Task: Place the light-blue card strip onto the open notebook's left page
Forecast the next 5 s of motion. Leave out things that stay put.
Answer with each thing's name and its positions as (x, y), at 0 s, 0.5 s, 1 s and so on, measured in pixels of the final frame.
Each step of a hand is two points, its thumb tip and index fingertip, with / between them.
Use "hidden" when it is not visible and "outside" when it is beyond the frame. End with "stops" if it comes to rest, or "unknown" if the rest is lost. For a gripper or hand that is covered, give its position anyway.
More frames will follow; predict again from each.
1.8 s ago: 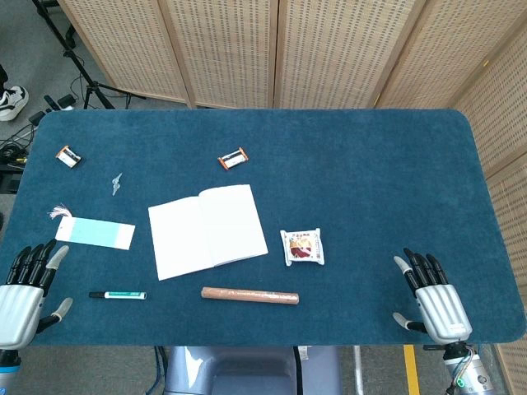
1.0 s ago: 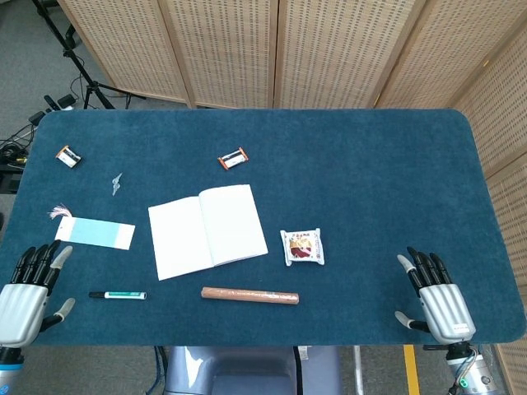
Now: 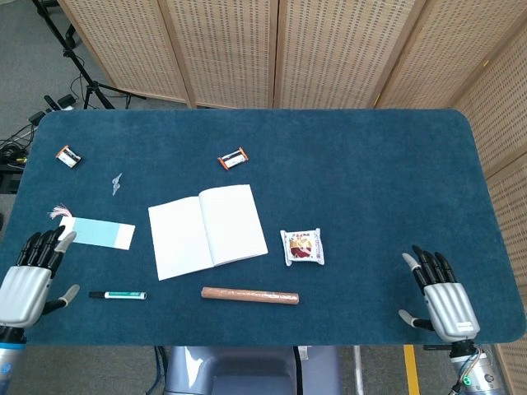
left robot hand: (78, 286)/(75, 233) (74, 262)/(80, 219) (63, 244)/(70, 209) (75, 245)/(87, 211) (84, 246)/(98, 213) (88, 248)/(103, 215) (92, 250)/(108, 216) (96, 250)/(112, 216) stops
right robot hand: (400, 310)/(403, 254) (402, 309)/(407, 253) (403, 308)/(408, 251) (403, 306)/(410, 249) (403, 304)/(410, 248) stops

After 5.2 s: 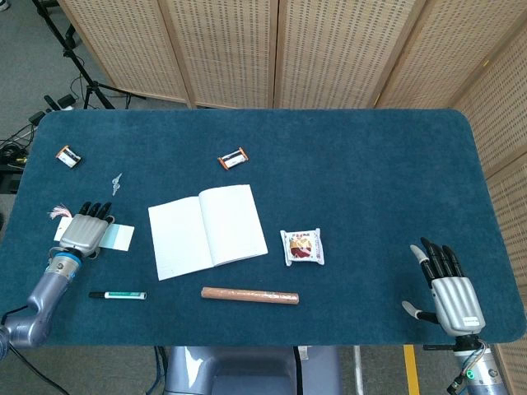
light-blue card strip with tassel: (94, 234) (94, 233) (96, 226) (121, 220) (150, 222) (167, 229) (177, 229) (182, 229) (188, 231) (190, 231) (192, 234)
left robot hand: (99, 249)/(113, 221) (99, 249)/(113, 221) (99, 244)/(114, 214) (121, 237)/(141, 212) (147, 240)/(171, 220) (163, 245)/(188, 231) (171, 244)/(197, 232) (175, 246)/(201, 236) (179, 247)/(205, 241) stops
right robot hand: (403, 302)/(411, 245) (403, 302)/(412, 245) (404, 302)/(413, 245) (408, 301)/(419, 244) (413, 300)/(426, 243) (414, 299)/(429, 241) (415, 297)/(430, 240) stops

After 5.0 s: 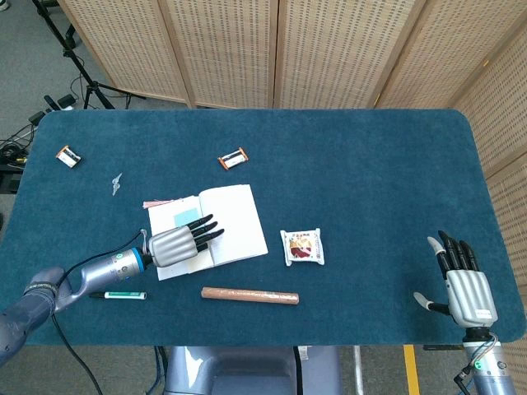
left robot hand: (182, 248)/(207, 244) (178, 248)/(209, 239) (170, 251)/(210, 226) (161, 261)/(188, 225) (157, 265)/(180, 227) (158, 264)/(181, 227) (162, 265)/(184, 228) (167, 267)/(188, 231) (169, 268)/(191, 232) (169, 267)/(192, 231) (170, 264)/(194, 228)

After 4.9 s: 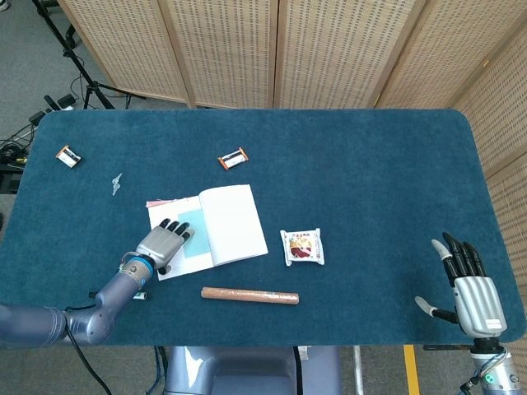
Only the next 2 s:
left robot hand: (170, 267)/(194, 231) (172, 256)/(196, 216) (141, 239)/(156, 190) (82, 272)/(77, 222) (68, 278)/(57, 228)

